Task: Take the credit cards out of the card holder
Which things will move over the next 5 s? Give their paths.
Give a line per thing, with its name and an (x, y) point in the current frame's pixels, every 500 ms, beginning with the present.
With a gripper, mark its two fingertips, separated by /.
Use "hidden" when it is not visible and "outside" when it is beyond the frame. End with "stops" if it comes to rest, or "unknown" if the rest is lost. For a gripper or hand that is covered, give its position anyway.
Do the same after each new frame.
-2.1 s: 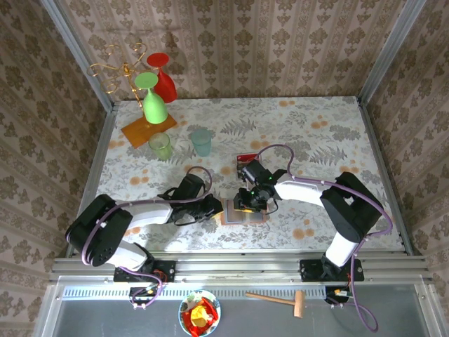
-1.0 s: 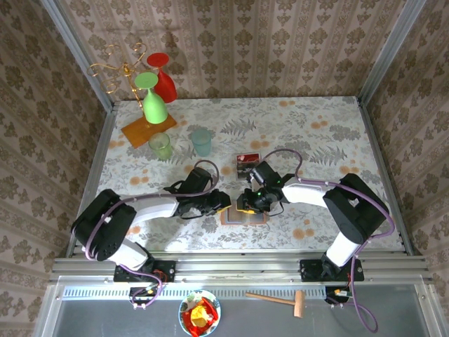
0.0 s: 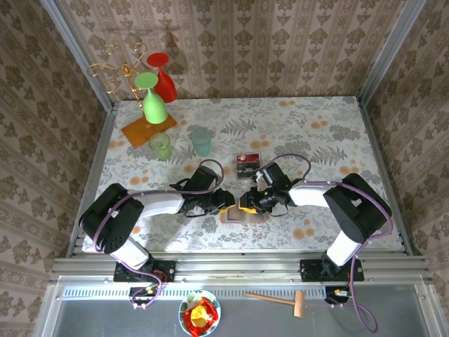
robot's left gripper: (229, 207)/(235, 204) (233, 205)/(237, 202) (236, 203)/(241, 200) (243, 200)/(250, 196) (251, 201)/(260, 196) (251, 201)/(261, 197) (243, 202)/(252, 197) (230, 205)/(238, 200) (226, 209)/(233, 205) stops
robot's right gripper: (240, 206)/(245, 208) (239, 206)/(245, 208) (242, 198)/(248, 201) (249, 193)/(256, 196) (256, 193)/(263, 196) (257, 195)/(264, 198) (256, 196)/(262, 199) (248, 204)/(253, 207) (242, 207)/(246, 209) (239, 206)/(244, 208) (239, 206)/(242, 208)

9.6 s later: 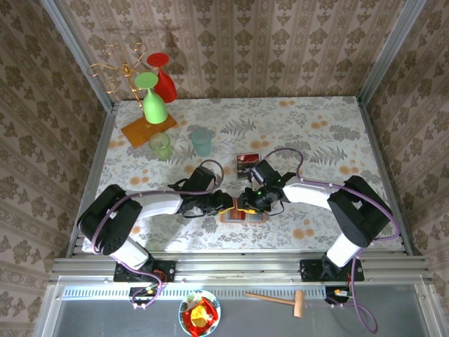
red VIP card: (238, 209) (238, 209) (238, 209) (239, 209) (239, 209) (239, 209) (239, 209) (239, 209) (238, 209) (244, 208) (248, 208)
robot's right gripper: (239, 208)/(245, 210) (237, 209)/(243, 211) (238, 209)/(244, 210) (237, 207)/(244, 209) (241, 205)/(247, 207) (242, 205)/(247, 207) (243, 206)/(248, 208) (243, 207)/(246, 209) (243, 208)/(245, 209) (249, 206)/(250, 206) (254, 206)/(255, 206)

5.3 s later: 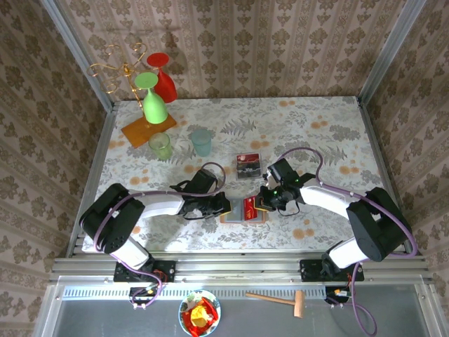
red VIP card: (250, 208) (250, 209) (250, 208) (250, 207) (251, 204) (255, 191) (257, 180) (253, 167) (250, 160) stops
robot's left gripper: (229, 210)/(230, 210) (229, 210)/(230, 210) (230, 210)/(231, 210) (229, 210)/(231, 210) (227, 211)/(230, 210) (226, 205)/(229, 204) (218, 202)/(222, 201) (206, 202)/(210, 200) (202, 203)/(205, 201) stops
robot's right gripper: (256, 206)/(257, 206) (253, 207)/(256, 208) (253, 207)/(255, 208) (253, 205)/(254, 206) (254, 203)/(255, 203) (258, 193)/(258, 193) (260, 181)/(260, 180) (256, 166)/(256, 165) (253, 154)/(253, 153) (250, 150)/(250, 150) (251, 156)/(251, 154)

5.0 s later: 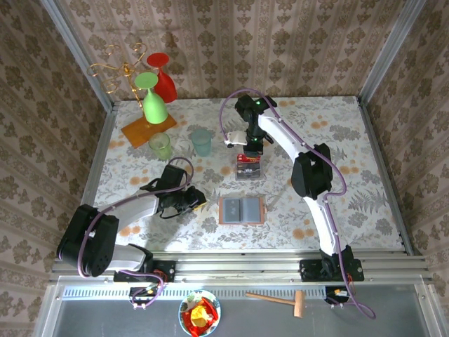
robot's left gripper: (202, 204)/(205, 201) (203, 204)/(206, 202) (209, 204)/(212, 201) (217, 206)/(220, 204) (219, 208)/(223, 206) (221, 210)/(224, 208) stops
robot's right gripper: (251, 156)/(251, 154) (251, 153)/(252, 149) (250, 160)/(252, 156) (244, 171)/(248, 167) (240, 187)/(243, 187) (238, 195)/(241, 195) (237, 198)/(240, 199) (235, 200)/(238, 201) (232, 205)/(236, 206) (232, 206)/(237, 208) (234, 208)/(240, 210)

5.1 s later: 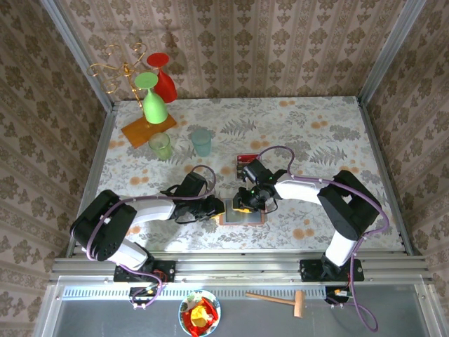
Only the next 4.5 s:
robot's left gripper: (221, 212)/(225, 211) (221, 213)/(225, 211) (222, 212)/(225, 210) (224, 208)/(228, 206) (228, 208)/(233, 206) (229, 209)/(234, 206) (232, 207)/(236, 205) (232, 206)/(237, 203) (243, 201)/(249, 197) (250, 204)/(257, 201)
robot's right gripper: (235, 208)/(240, 210) (235, 208)/(241, 209) (237, 208)/(242, 210) (238, 208)/(243, 210) (239, 207)/(244, 209) (239, 207)/(244, 209) (238, 207)/(243, 209) (242, 200)/(248, 203) (256, 196)/(264, 200) (263, 196)/(271, 200)

